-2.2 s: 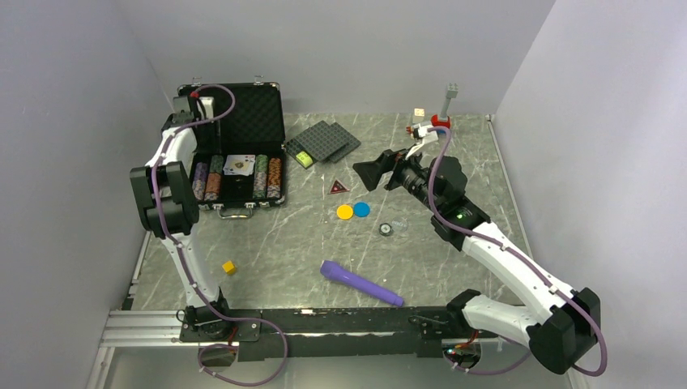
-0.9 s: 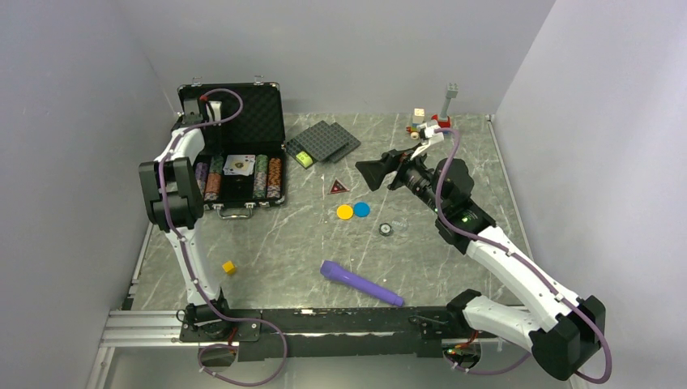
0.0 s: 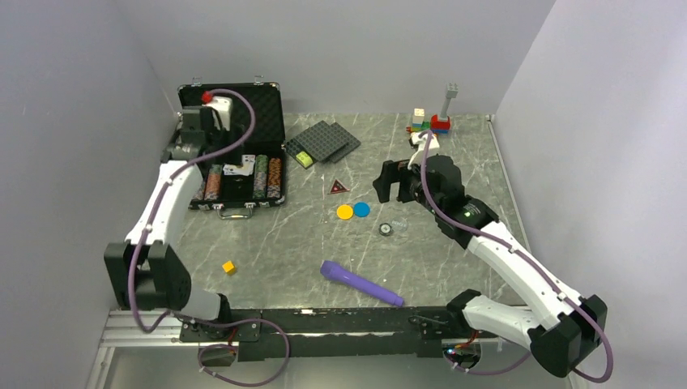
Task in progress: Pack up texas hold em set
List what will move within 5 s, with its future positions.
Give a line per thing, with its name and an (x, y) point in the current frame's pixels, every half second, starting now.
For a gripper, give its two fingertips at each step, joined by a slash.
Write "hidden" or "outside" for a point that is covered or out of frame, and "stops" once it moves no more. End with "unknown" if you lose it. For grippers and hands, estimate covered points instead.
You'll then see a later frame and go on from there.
robot's left gripper: (208, 151)/(238, 155) (258, 191)/(284, 202) (256, 189)/(282, 201) (255, 191)/(282, 202) (256, 191)/(282, 202) (264, 192)/(288, 205) (294, 201)/(310, 214) (316, 217)/(325, 227) (321, 225)/(326, 231) stops
robot's right gripper: (375, 182)/(406, 176) (378, 217)/(407, 211) (374, 230)/(399, 226) (375, 232)/(395, 229) (378, 231)/(392, 229) (374, 232)/(387, 229) (336, 231)/(347, 223) (325, 234)/(335, 223) stops

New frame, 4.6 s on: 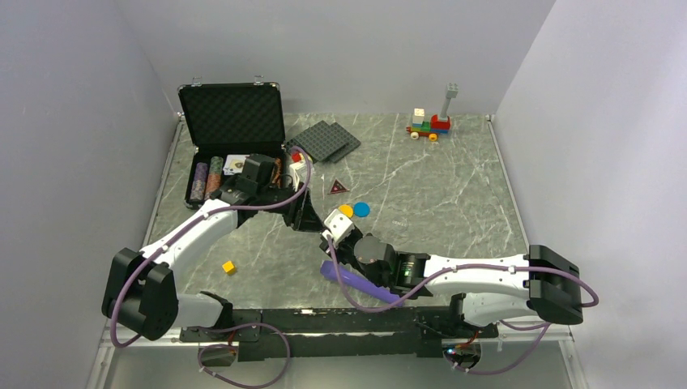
dark green and white poker chip: hidden hidden (325, 231) (277, 171) hidden hidden hidden hidden hidden hidden hidden
robot's left gripper: (322, 224)/(326, 229) (326, 229)/(327, 230) (324, 229)/(325, 231) (275, 171)/(277, 172) (223, 158)/(226, 158) (203, 155)/(206, 154) (203, 152)/(205, 150) (202, 159)/(204, 157) (194, 163)/(203, 151) (186, 151)/(199, 143) (198, 153)/(207, 152)
robot's right gripper: (322, 236)/(332, 224) (322, 236)/(333, 224) (320, 239)/(343, 216) (326, 241)/(352, 217) (337, 241)/(364, 218) (340, 238)/(368, 216) (339, 240)/(366, 217) (338, 240)/(365, 217) stops

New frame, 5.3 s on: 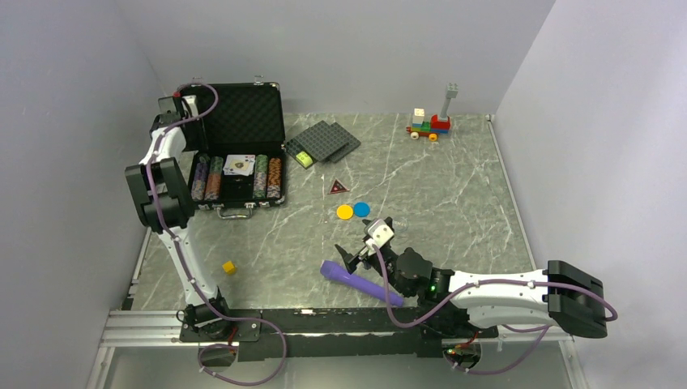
robot's left gripper: (198, 148)/(207, 147) (202, 153)/(206, 153) (198, 158)/(200, 158) (195, 161)/(201, 160) (177, 165)/(202, 158) (230, 163)/(257, 165) (251, 179)/(276, 186) (254, 179)/(278, 187) (255, 180)/(280, 188) stops
robot's right gripper: (335, 244)/(361, 220) (335, 243)/(361, 220) (336, 242)/(362, 218) (336, 241)/(362, 218) (346, 221)/(374, 206) (380, 208)/(410, 207) (390, 227)/(417, 228) (388, 223)/(410, 224) (390, 223)/(409, 224) stops

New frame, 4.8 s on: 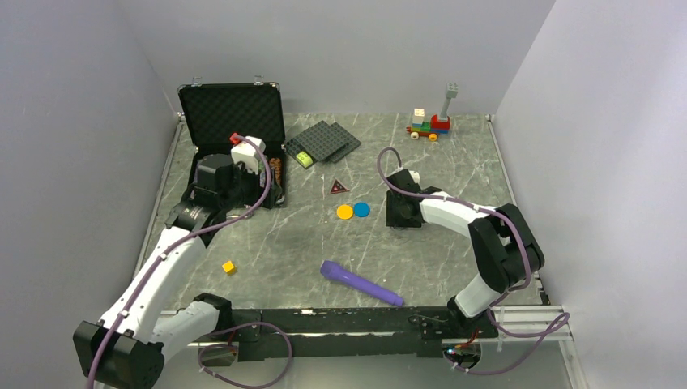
clear dealer button: hidden hidden hidden hidden hidden hidden (322, 217) (255, 187) (239, 190) stops
robot's left gripper: (257, 181)/(281, 189) (279, 190)/(299, 197) (310, 214)/(321, 213) (321, 222)/(329, 221) (328, 226)/(331, 225) (331, 228)/(332, 228) (322, 218)/(322, 218) (255, 181)/(255, 181) (236, 188)/(236, 188) (237, 184)/(237, 184) (244, 184)/(244, 184)
robot's right gripper: (392, 224)/(407, 224) (371, 226)/(386, 224) (337, 237)/(350, 229) (328, 235)/(340, 225) (328, 236)/(341, 226) (329, 236)/(341, 226) (324, 241)/(347, 222) stops

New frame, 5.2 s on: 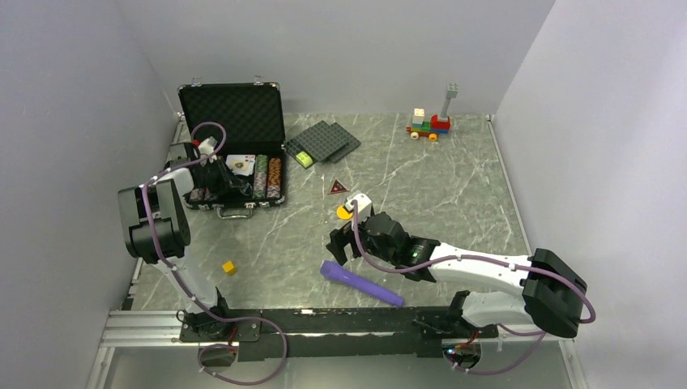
blue round button: hidden hidden hidden (362, 210) (362, 210) (361, 210) (361, 210) hidden hidden (332, 214) (331, 213)
robot's left gripper: (242, 186)/(245, 185) (233, 191)/(247, 185) (218, 169)/(240, 165) (239, 168)/(264, 172) (238, 169)/(263, 173) (238, 170)/(263, 173) (238, 171)/(264, 175) (248, 172)/(271, 175) (290, 191)/(306, 193) (314, 206)/(322, 206) (329, 217)/(333, 216)
robot's right gripper: (327, 245)/(350, 226) (327, 245)/(350, 226) (341, 233)/(367, 220) (361, 222)/(383, 213) (356, 213)/(376, 206) (355, 217)/(374, 210) (355, 213)/(369, 208) (357, 215)/(370, 210) (348, 221)/(360, 212) (334, 223)/(345, 212) (330, 223)/(341, 211)

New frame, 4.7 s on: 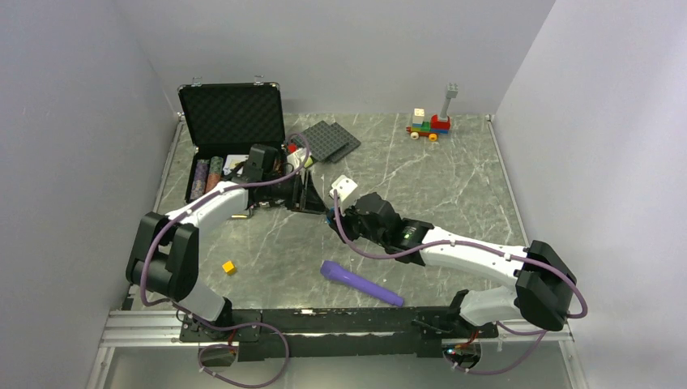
blue round button: (332, 214) (331, 213) (331, 211) (269, 187) (235, 181) (228, 187) stops
robot's left gripper: (322, 212)/(329, 211) (332, 217)/(333, 217) (330, 216)/(330, 216) (263, 178)/(263, 178) (228, 183)/(228, 183) (227, 187)/(227, 187) (230, 187)/(230, 187) (232, 187)/(232, 187) (227, 191)/(241, 186) (210, 179)/(227, 175) (221, 187)/(235, 184)
robot's right gripper: (331, 223)/(342, 211) (330, 222)/(341, 210) (327, 226)/(350, 204) (331, 225)/(355, 203) (333, 228)/(357, 206) stops

